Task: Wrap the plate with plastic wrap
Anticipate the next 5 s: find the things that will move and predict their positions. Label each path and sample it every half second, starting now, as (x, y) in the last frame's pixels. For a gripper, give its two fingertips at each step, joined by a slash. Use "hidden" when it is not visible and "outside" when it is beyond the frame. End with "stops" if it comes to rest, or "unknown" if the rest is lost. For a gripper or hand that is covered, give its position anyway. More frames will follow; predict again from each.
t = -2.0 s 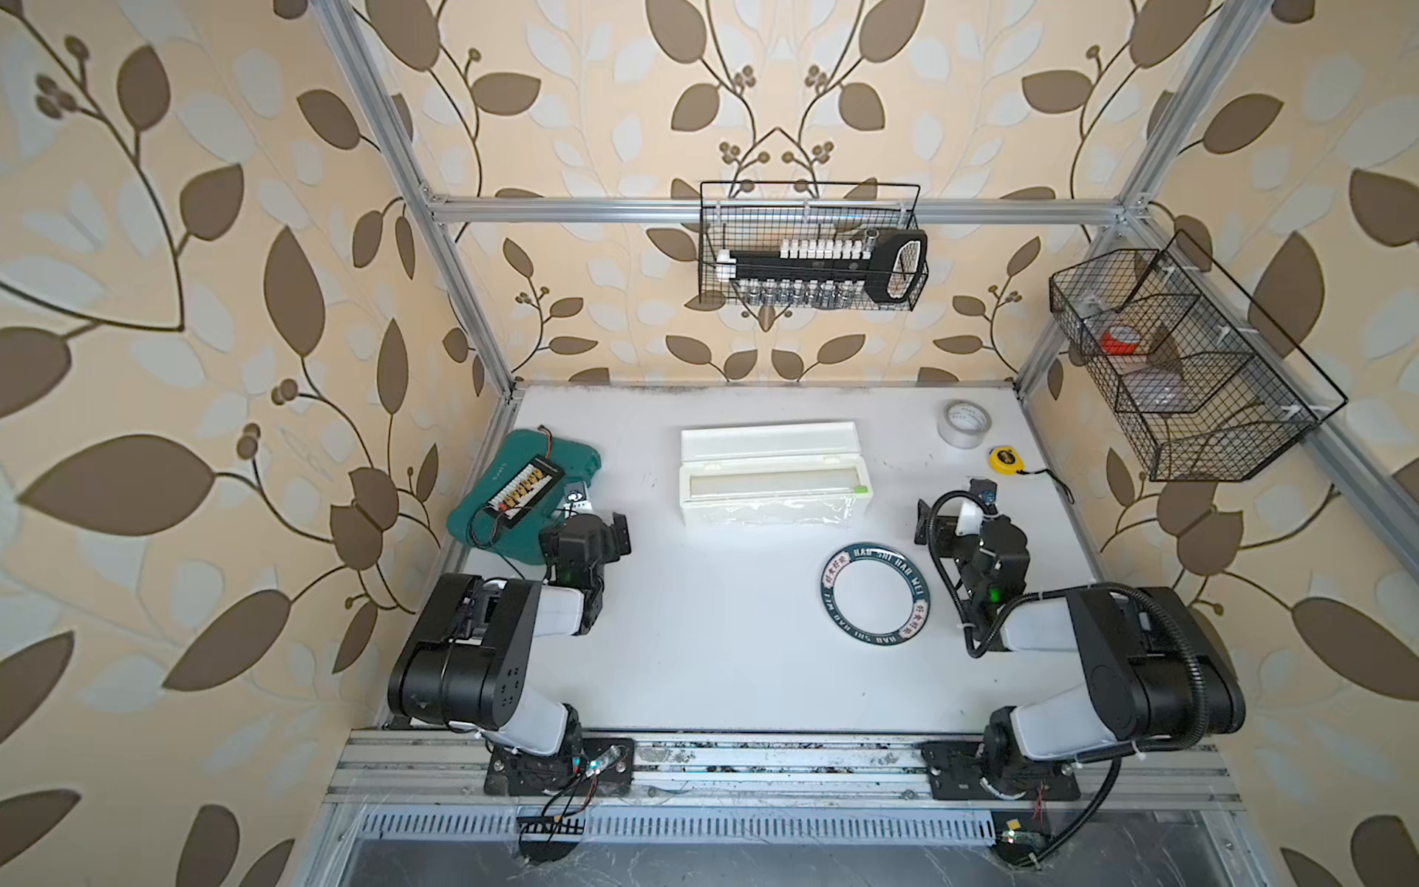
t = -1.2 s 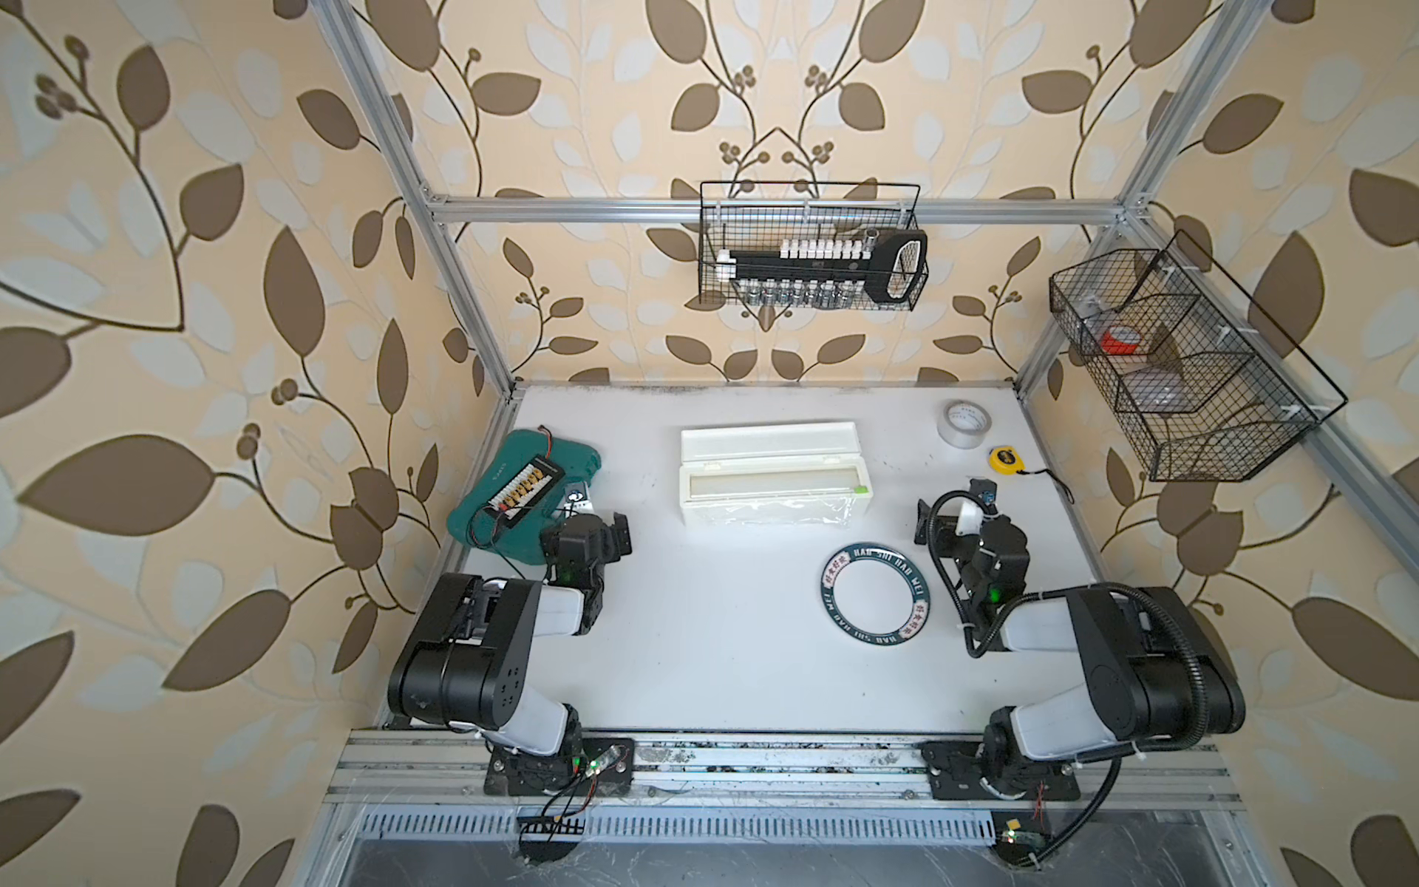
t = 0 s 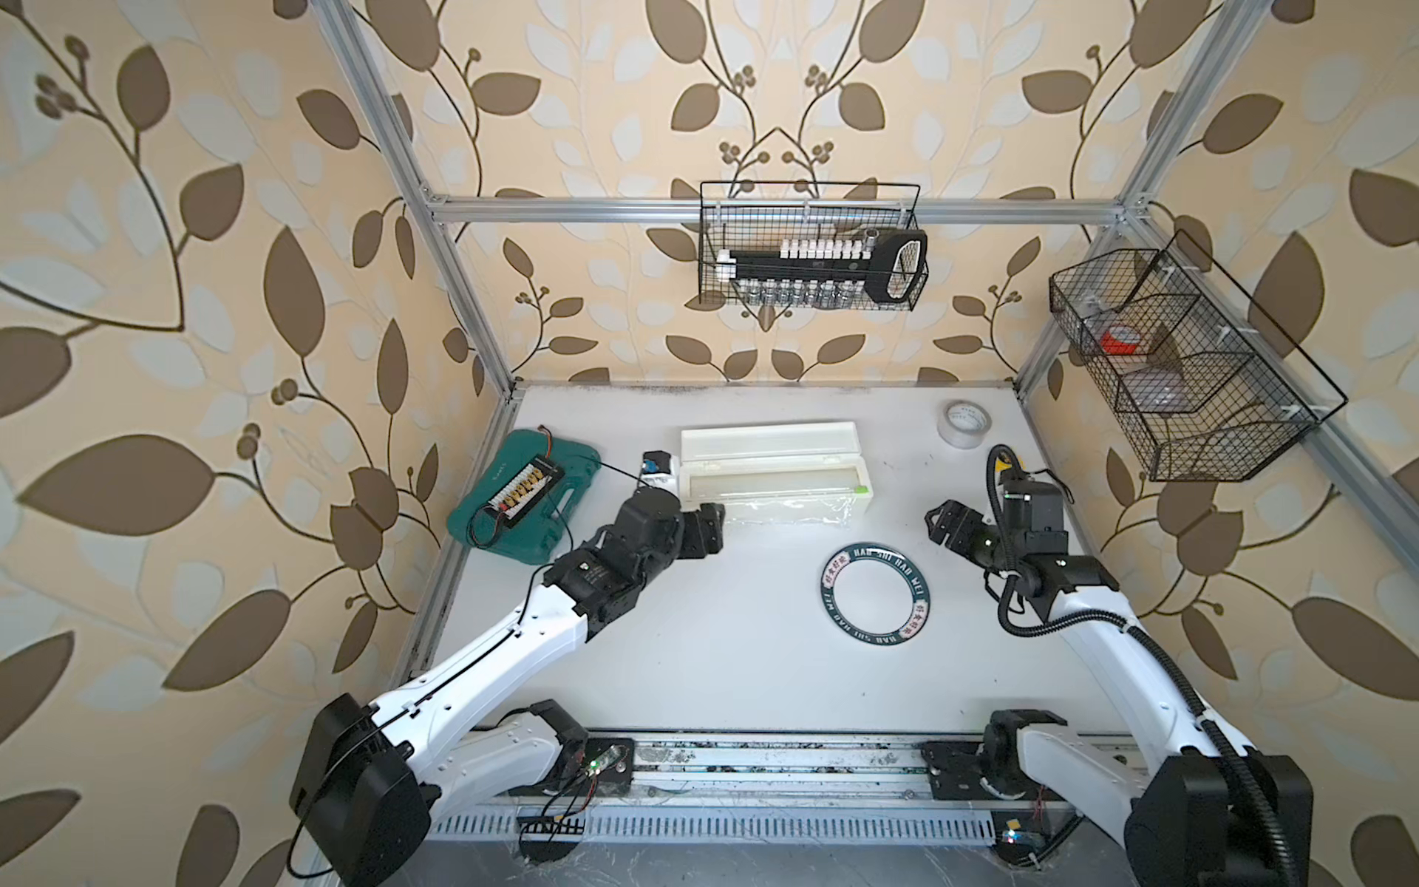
white plate with green patterned rim: (874, 594) (874, 594) (827, 590) (789, 585) stops
clear plastic wrap sheet: (776, 510) (776, 510) (776, 510) (776, 510) (776, 510) (776, 510) (776, 510) (774, 508) (773, 503) (769, 476) (771, 445)
robot's left gripper: (670, 510)/(716, 506) (707, 542)/(750, 543) (673, 537)/(711, 528) (667, 537)/(699, 523) (683, 535)/(714, 523) (700, 518)/(724, 510) (704, 513)/(720, 507) (703, 508)/(712, 505) (704, 510)/(710, 507) (692, 475)/(693, 474) (698, 399)/(699, 398)
robot's right gripper: (928, 515)/(971, 537) (900, 564)/(935, 585) (843, 586)/(878, 602) (803, 588)/(841, 597) (842, 527)/(868, 540) (837, 521)/(862, 534) (825, 519)/(848, 531) (819, 512)/(839, 522) (825, 512)/(833, 517) (829, 475)/(830, 476) (844, 404)/(845, 405)

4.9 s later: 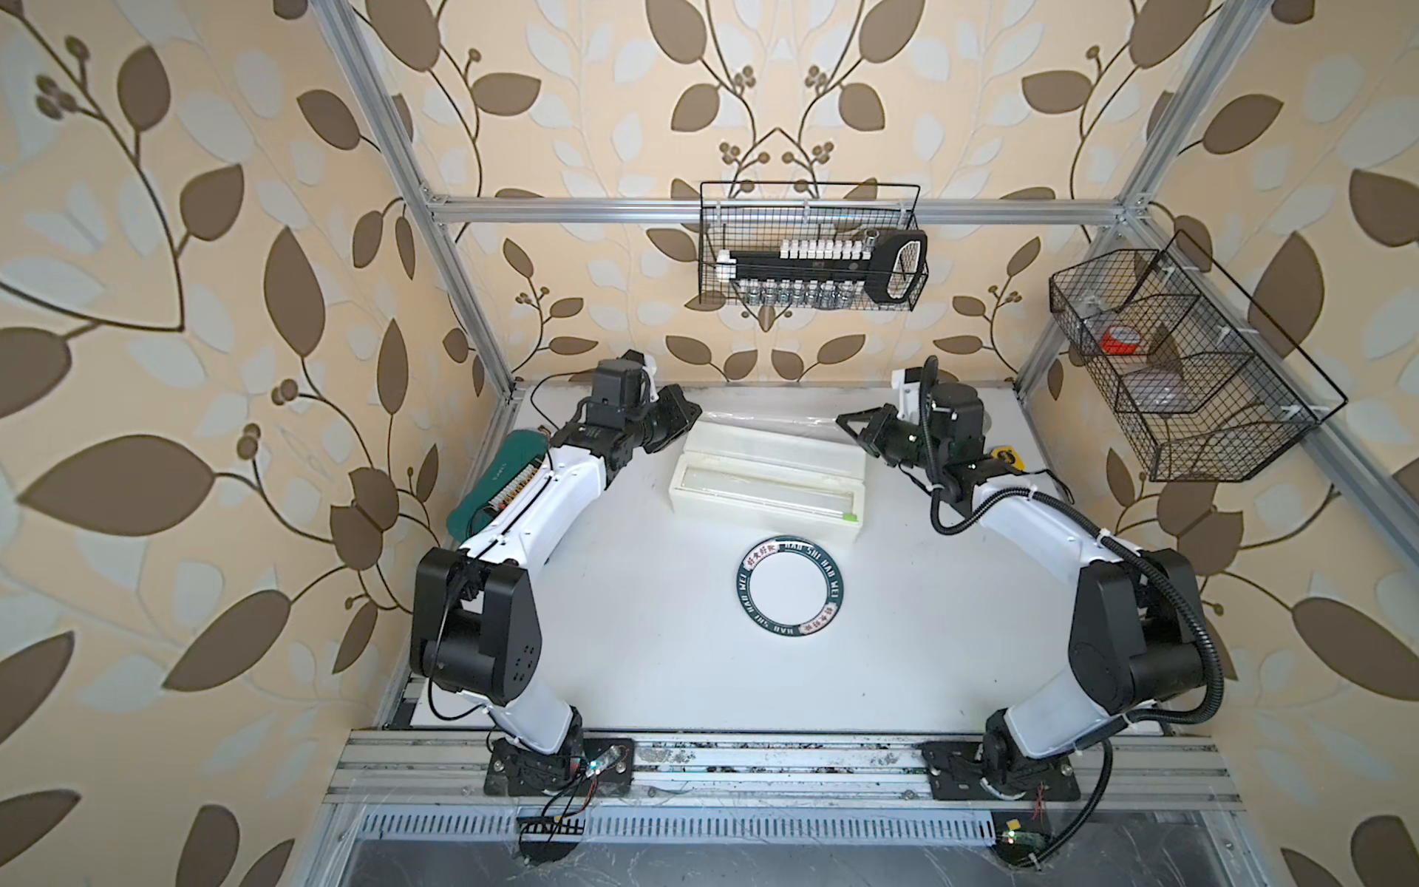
clear plastic wrap sheet: (769, 448) (777, 434) (783, 443) (786, 485) (787, 531) (789, 553) (789, 557) (789, 557) (791, 541) (790, 498) (788, 493)
robot's left gripper: (696, 409)/(697, 408) (704, 374)/(705, 373) (699, 417)/(700, 416) (691, 464)/(691, 464) (701, 580)/(702, 579) (708, 596)/(732, 578) (724, 590)/(742, 577) (735, 583)/(740, 579) (738, 571)/(738, 571) (733, 477)/(734, 476) (727, 469)/(728, 468)
robot's right gripper: (840, 417)/(841, 418) (854, 373)/(854, 374) (870, 421)/(871, 422) (888, 481)/(889, 481) (869, 596)/(870, 596) (867, 617)/(868, 617) (868, 617)/(868, 617) (868, 616)/(868, 617) (867, 615)/(868, 615) (873, 504)/(874, 505) (885, 469)/(886, 470)

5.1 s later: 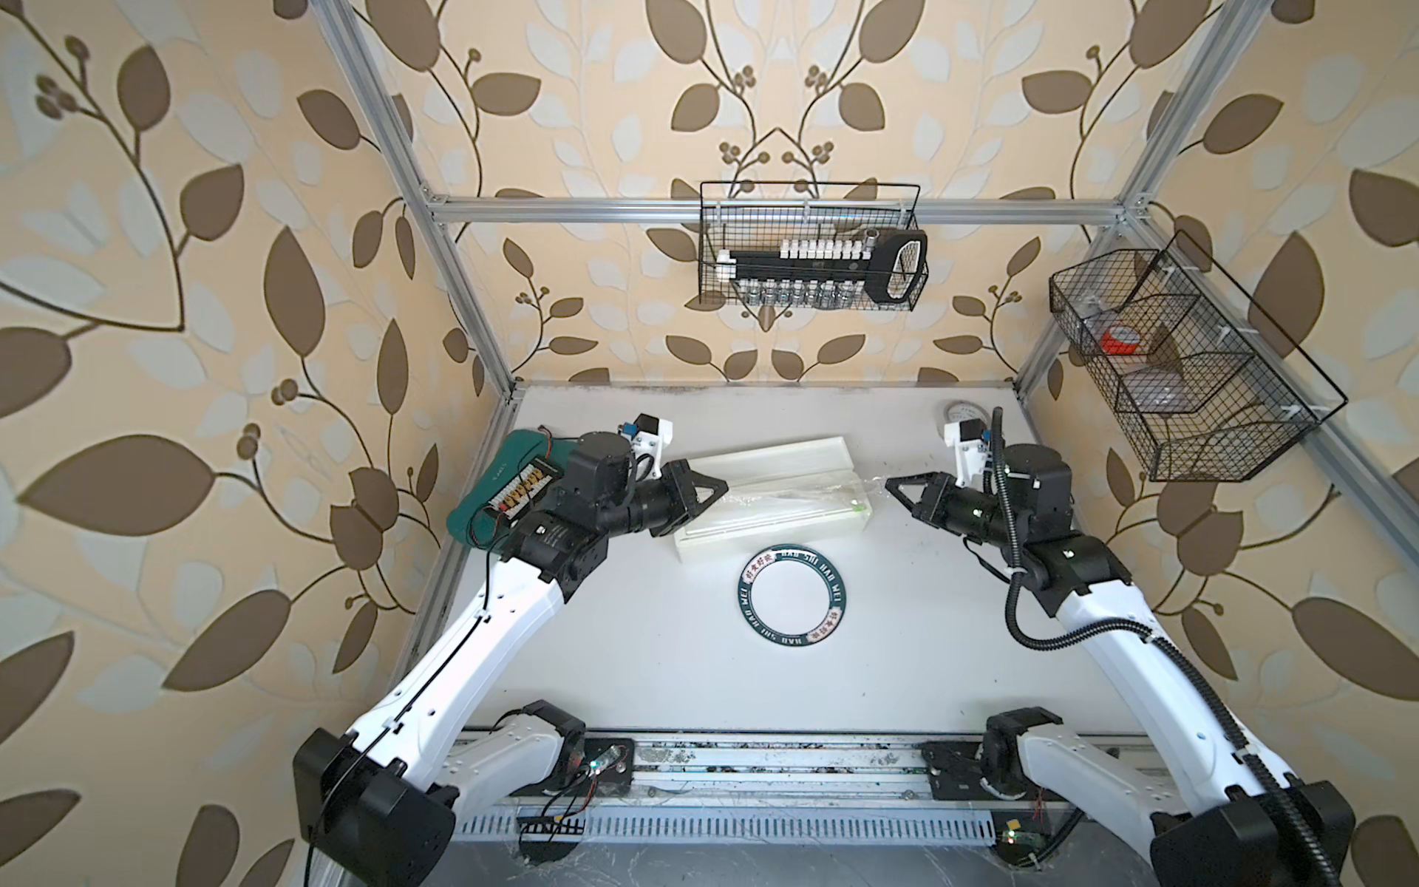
white plate with green patterned rim: (792, 594) (792, 603) (796, 617) (800, 625) (811, 621) (785, 555) stops
white plastic wrap dispenser: (769, 495) (763, 501) (758, 513) (756, 523) (756, 515) (752, 463) (749, 450) stops
clear plastic wrap sheet: (787, 495) (789, 548) (792, 597) (792, 615) (796, 606) (775, 539) (773, 510) (770, 475) (768, 434) (764, 416) (764, 447)
robot's left gripper: (726, 487)/(726, 486) (748, 584)/(749, 584) (760, 685)/(761, 684) (755, 701)/(757, 701) (756, 644)/(757, 644) (736, 556)/(737, 556) (709, 558)/(711, 558) (711, 517)/(712, 517) (703, 397)/(704, 396) (694, 369)/(695, 369) (696, 433)/(697, 432)
robot's right gripper: (887, 483)/(888, 483) (887, 562)/(888, 562) (883, 633)/(884, 634) (894, 658)/(895, 658) (878, 636)/(879, 637) (834, 580)/(835, 580) (838, 550)/(839, 550) (850, 516)/(850, 516) (863, 388)/(864, 389) (857, 388)/(858, 389) (858, 425)/(859, 425)

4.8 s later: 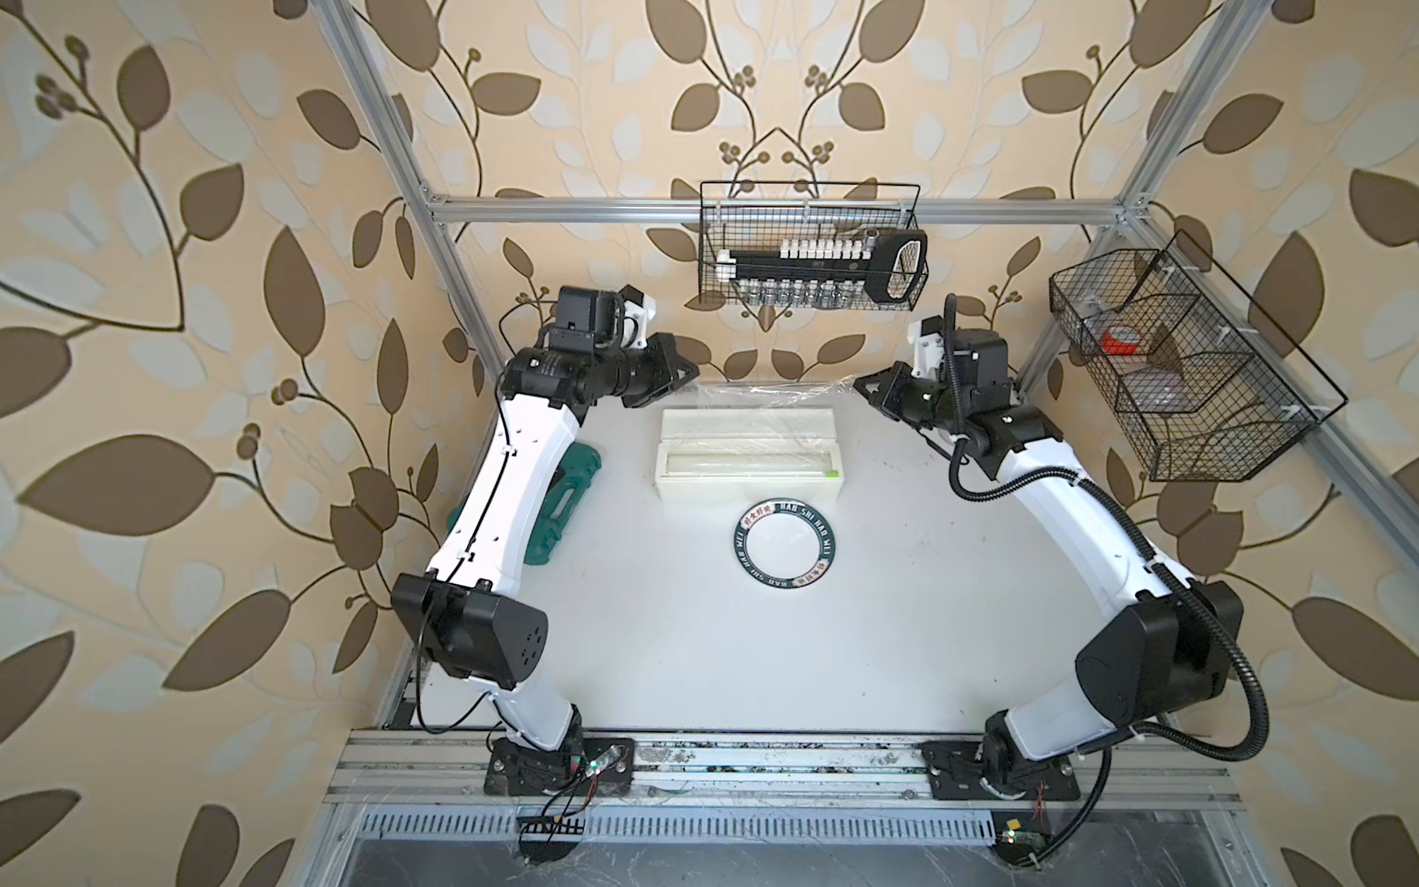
white plate with green patterned rim: (785, 543) (785, 545) (785, 551) (785, 552) (785, 552) (786, 544) (786, 541) (785, 541) (782, 540) (777, 523) (773, 492)
clear plastic wrap sheet: (763, 415) (766, 513) (767, 554) (768, 558) (771, 553) (773, 536) (771, 529) (769, 528) (768, 526) (767, 514) (767, 490)
robot's left gripper: (696, 372)/(698, 371) (699, 546)/(699, 545) (707, 632)/(707, 631) (718, 622)/(720, 622) (720, 614)/(721, 614) (731, 553)/(732, 553) (669, 569)/(684, 560) (724, 572)/(746, 557) (750, 560)/(762, 550) (756, 546)/(757, 544) (750, 503)/(752, 501)
robot's right gripper: (856, 382)/(857, 383) (851, 541)/(852, 541) (858, 612)/(859, 613) (855, 595)/(856, 595) (862, 587)/(863, 588) (844, 544)/(845, 545) (856, 539)/(873, 549) (829, 538)/(853, 549) (804, 540)/(821, 552) (805, 539)/(807, 544) (805, 491)/(806, 492)

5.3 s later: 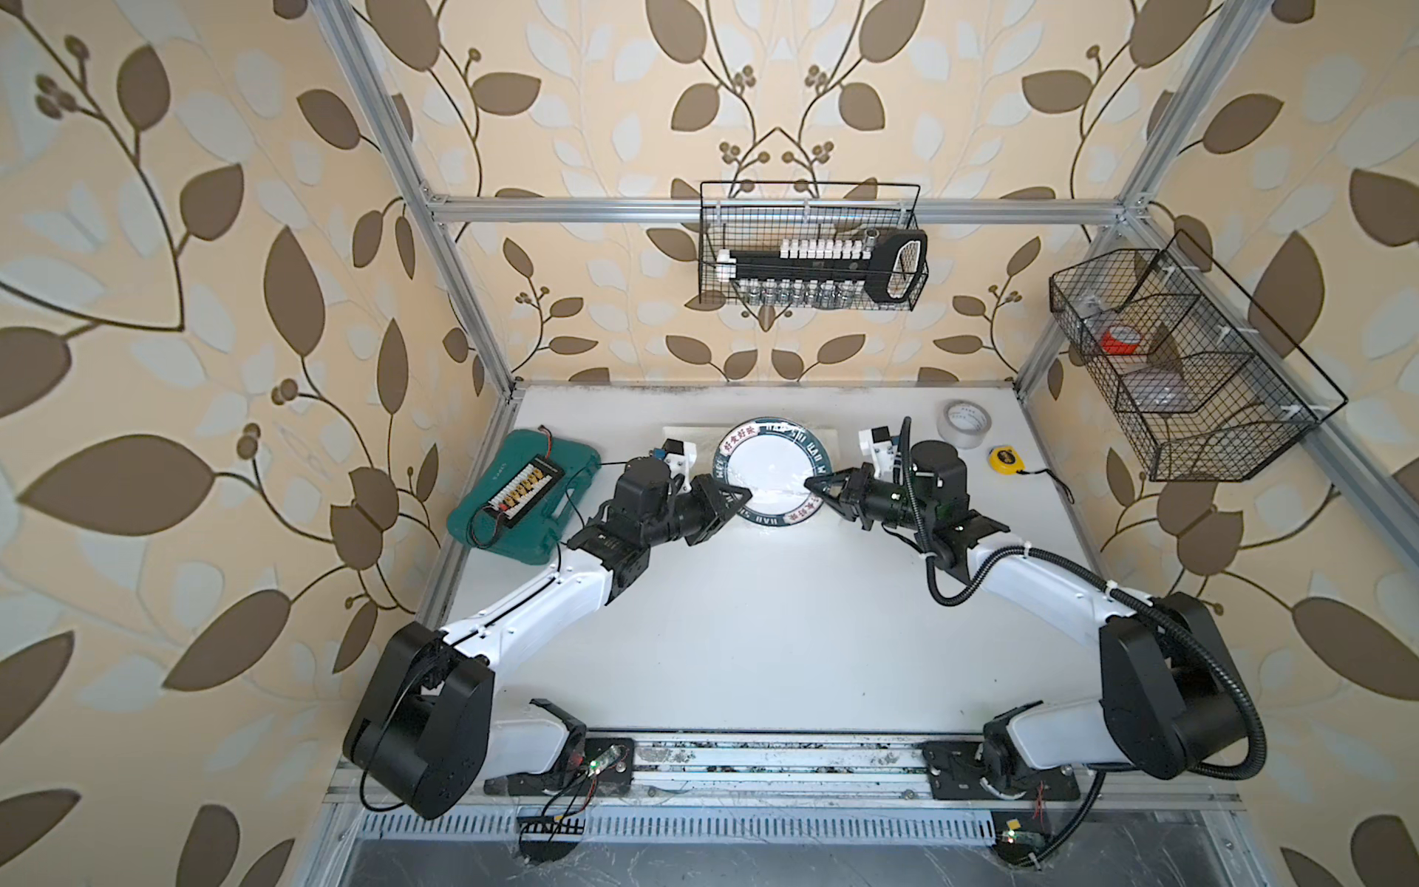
white plate with green patterned rim: (772, 472) (776, 510) (778, 551) (779, 593) (780, 623) stops
clear plastic wrap sheet: (767, 475) (769, 503) (768, 533) (768, 563) (767, 585) stops
robot's left gripper: (748, 498)/(751, 494) (683, 542)/(713, 524) (655, 542)/(691, 525) (706, 488)/(741, 485) (763, 444)/(791, 457) (810, 477)/(823, 499) (826, 485)/(833, 505) (839, 492)/(842, 504) (842, 498)/(843, 503) (837, 496)/(838, 501) (819, 491)/(819, 495)
robot's right gripper: (808, 482)/(809, 484) (811, 536)/(812, 537) (817, 622)/(818, 623) (811, 629)/(812, 630) (824, 607)/(848, 625) (847, 484)/(873, 496) (839, 475)/(862, 483) (835, 478)/(855, 485) (834, 479)/(851, 485) (838, 476)/(852, 480) (840, 471)/(852, 473)

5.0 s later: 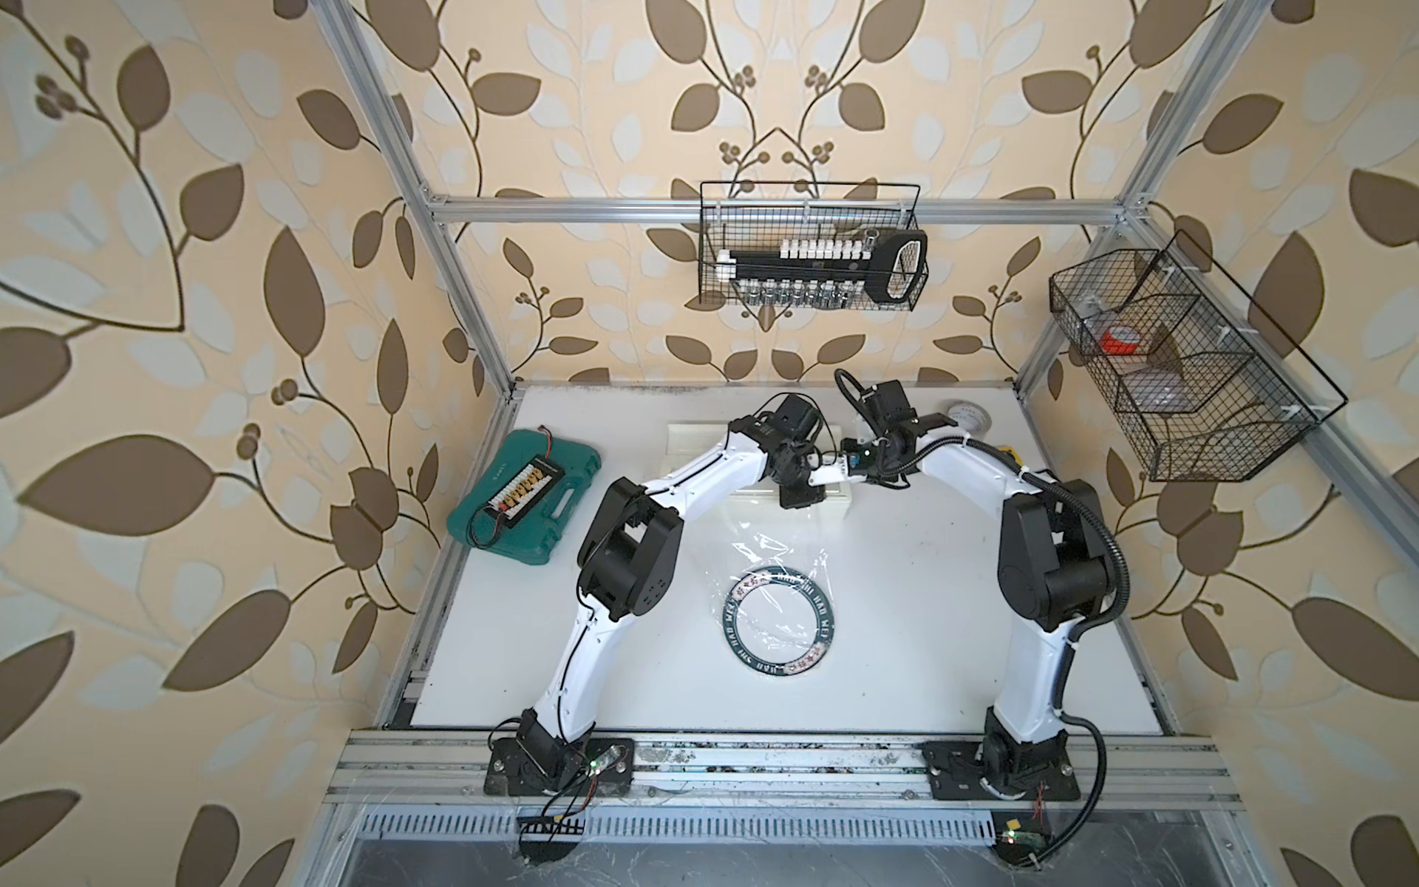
white plastic wrap dispenser: (758, 468) (758, 464) (756, 466) (757, 466) (760, 466) (767, 468) (769, 468) (800, 459) stops
robot's left gripper: (820, 491)/(820, 496) (806, 490)/(807, 495) (808, 493)/(809, 497) (809, 492)/(810, 497) (802, 487)/(803, 491) (800, 487)/(800, 492) (787, 491)/(788, 495) (729, 491)/(731, 495) (731, 491)/(734, 499) (733, 457)/(756, 475) (713, 487)/(752, 488)
robot's right gripper: (839, 471)/(853, 473) (833, 471)/(852, 472) (832, 488)/(852, 492) (831, 490)/(847, 492) (845, 482)/(854, 481) (860, 474)/(867, 473) (862, 473)/(869, 472) (890, 468)/(898, 467) (890, 466)/(895, 466) stops

